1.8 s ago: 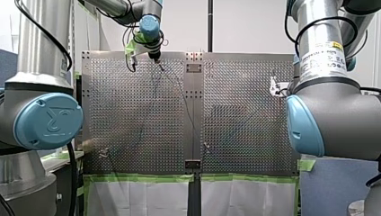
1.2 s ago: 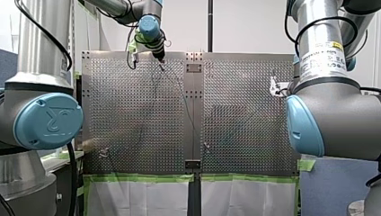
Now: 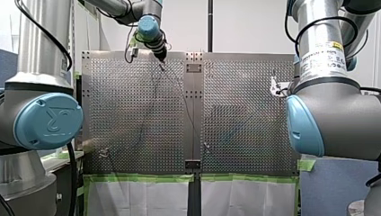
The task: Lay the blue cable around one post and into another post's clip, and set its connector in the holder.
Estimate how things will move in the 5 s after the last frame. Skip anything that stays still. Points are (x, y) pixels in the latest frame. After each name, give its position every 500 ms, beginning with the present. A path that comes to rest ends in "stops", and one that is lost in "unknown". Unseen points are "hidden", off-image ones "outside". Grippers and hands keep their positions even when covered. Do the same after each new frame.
robot's left gripper: (164, 56) (156, 56) (155, 56) (156, 56) (158, 59) (161, 63) (161, 61) (161, 83) (160, 110) (155, 120) (150, 127)

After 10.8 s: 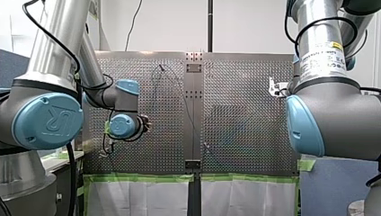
robot's right gripper: (279, 92) (277, 92) (274, 93) (273, 92) (273, 94) (270, 89) (258, 88) (247, 97) (238, 105) (227, 115) (216, 117)

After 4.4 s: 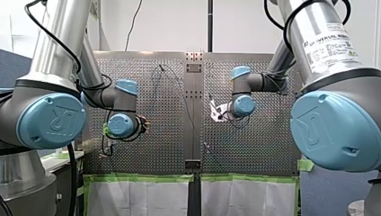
robot's right gripper: (229, 113) (218, 117) (204, 119) (202, 124) (214, 125) (202, 126) stops

